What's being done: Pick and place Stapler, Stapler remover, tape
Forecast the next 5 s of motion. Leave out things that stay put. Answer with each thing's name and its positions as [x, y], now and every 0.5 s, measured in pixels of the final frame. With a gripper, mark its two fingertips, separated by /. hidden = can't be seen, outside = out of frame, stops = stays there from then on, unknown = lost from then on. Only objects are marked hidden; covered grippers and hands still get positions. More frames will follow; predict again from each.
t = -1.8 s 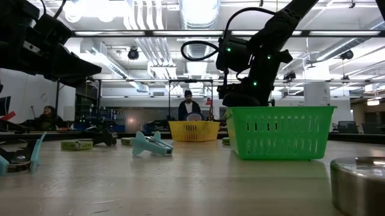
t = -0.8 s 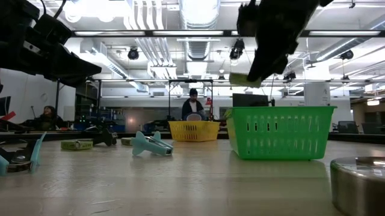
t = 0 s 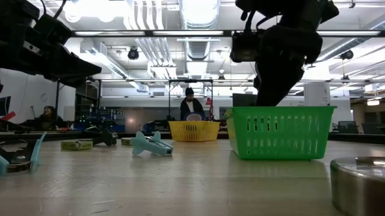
small green staple box: [262, 124] [262, 132] [262, 140] [262, 148] stops
robot's left gripper: [99, 74]/[98, 74] [99, 74]/[98, 73] [99, 74]/[98, 73] [99, 74]/[98, 73] [99, 74]/[98, 73] [99, 74]/[98, 73] [99, 74]/[98, 74] [99, 74]/[98, 74] [99, 74]/[98, 74] [102, 54]/[102, 53] [107, 40]/[106, 38]
robot's right gripper: [257, 118]/[256, 120] [261, 117]/[260, 119] [262, 119]/[261, 119] [258, 114]/[259, 115] [196, 46]/[201, 59] [157, 49]/[166, 63] [153, 100]/[162, 106] [196, 71]/[196, 71] [278, 19]/[278, 19] [303, 26]/[303, 26] [317, 21]/[317, 21]

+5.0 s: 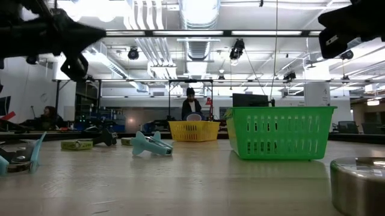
small green staple box: [131, 142] [131, 142] [131, 142] [131, 142] [131, 142] [134, 140] [131, 127] [92, 103] hidden hidden hidden
robot's left gripper: [107, 40]/[106, 38] [130, 65]/[132, 58] [138, 97]/[136, 100] [139, 124]/[130, 130] [138, 137]/[127, 143] [141, 137]/[136, 140] [139, 123]/[136, 125] [88, 89]/[82, 85] outside outside outside
robot's right gripper: [317, 21]/[317, 21] [328, 27]/[328, 27] [326, 43]/[326, 43] stops

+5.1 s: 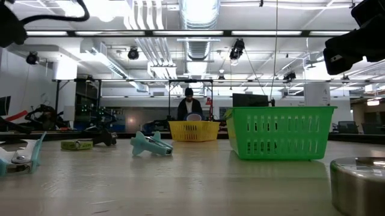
small green staple box: hidden hidden hidden hidden hidden [8, 45] [172, 34] [251, 66] [267, 103] [283, 141] [286, 148]
robot's left gripper: outside outside outside outside outside [15, 51]/[2, 38] [177, 36]/[175, 27] [246, 65]/[249, 60] [257, 101]/[260, 98] [233, 87]/[234, 79] [141, 99]/[130, 100]

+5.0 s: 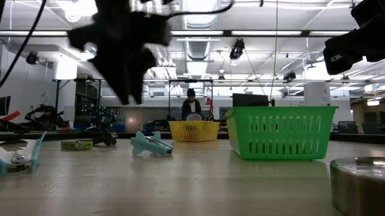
small green staple box: [77, 145] [77, 145] [77, 145] [69, 145] [86, 136] [160, 89] [219, 60] [247, 72] [259, 108] [271, 143] [271, 143]
robot's left gripper: [141, 99]/[130, 100] [93, 125]/[77, 130] [96, 138]/[79, 143] [89, 143]/[78, 146] [102, 134]/[94, 136] [176, 81]/[176, 76] [231, 35]/[232, 24] [263, 54]/[267, 45] [264, 96]/[268, 90] [266, 89]/[277, 77] [237, 64]/[239, 48]

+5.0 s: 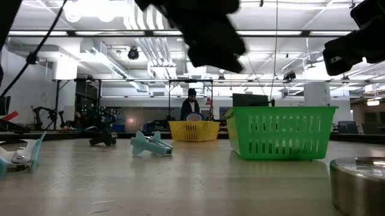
light blue staple remover: [151, 145] [151, 145] [151, 145] [151, 145] [151, 145] [133, 132] [104, 111] [75, 91] hidden hidden hidden
robot's left gripper: [237, 64]/[239, 48] [172, 91]/[168, 87] [163, 119]/[159, 119] [169, 121]/[166, 120] [166, 126]/[162, 125] [166, 127]/[164, 127] [158, 130]/[158, 130] [93, 80]/[93, 80] outside outside outside

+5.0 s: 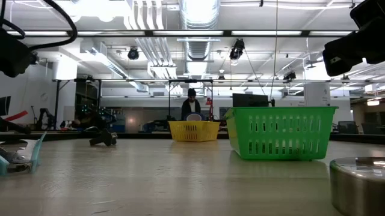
light blue staple remover: [17, 157] [17, 157] [17, 157] [21, 156] [26, 155] [30, 155] hidden hidden hidden hidden hidden
robot's left gripper: outside outside [65, 78]/[50, 70] [74, 123]/[60, 122] [64, 131]/[53, 131] [60, 125]/[59, 125] [5, 8]/[5, 8] outside outside outside outside

